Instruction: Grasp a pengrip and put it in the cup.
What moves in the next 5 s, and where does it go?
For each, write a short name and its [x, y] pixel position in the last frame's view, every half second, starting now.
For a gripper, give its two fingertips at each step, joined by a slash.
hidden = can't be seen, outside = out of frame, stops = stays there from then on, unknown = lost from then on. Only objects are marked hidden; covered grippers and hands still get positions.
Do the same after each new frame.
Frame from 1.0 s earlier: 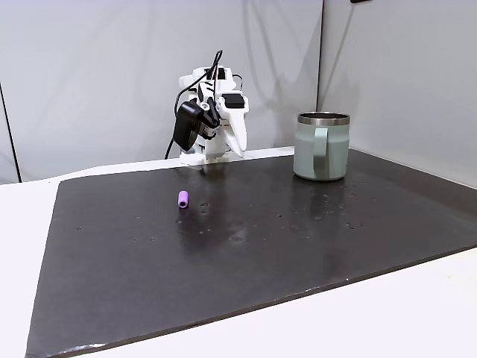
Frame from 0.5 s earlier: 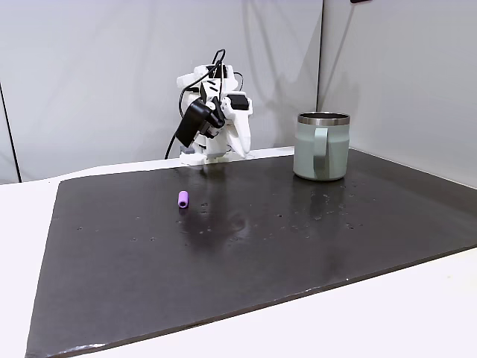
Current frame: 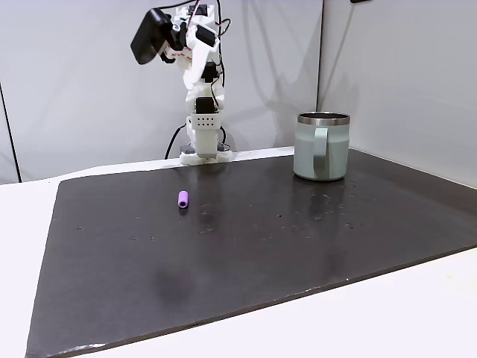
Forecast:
purple pen grip: [183, 199] [183, 199] [183, 199] [183, 199] [183, 199] [183, 199] [198, 176] [216, 146] [239, 120] [283, 103] [318, 90]
white robot gripper: [186, 88]/[189, 88] [145, 105]/[149, 102] [138, 145]/[145, 143] [145, 166]/[159, 165] [155, 182]/[178, 182] [165, 199]/[197, 199] [185, 179]/[212, 179] [207, 149]/[226, 148] [234, 123]/[246, 120] [278, 106]/[289, 104] [313, 92]/[324, 90]

